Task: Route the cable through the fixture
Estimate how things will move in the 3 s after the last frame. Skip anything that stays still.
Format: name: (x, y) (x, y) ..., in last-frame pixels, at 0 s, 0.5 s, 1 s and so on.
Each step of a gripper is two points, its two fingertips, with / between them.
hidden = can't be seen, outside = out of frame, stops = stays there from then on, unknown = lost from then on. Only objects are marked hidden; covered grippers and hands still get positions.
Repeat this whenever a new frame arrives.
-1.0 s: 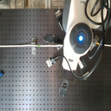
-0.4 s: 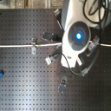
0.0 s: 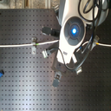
robot's right gripper: (66, 43)/(66, 42) (65, 40)/(65, 39) (61, 37)/(61, 36) (57, 38)/(58, 37) (56, 40)/(57, 39) (57, 40)/(58, 39) (58, 39)/(59, 38)

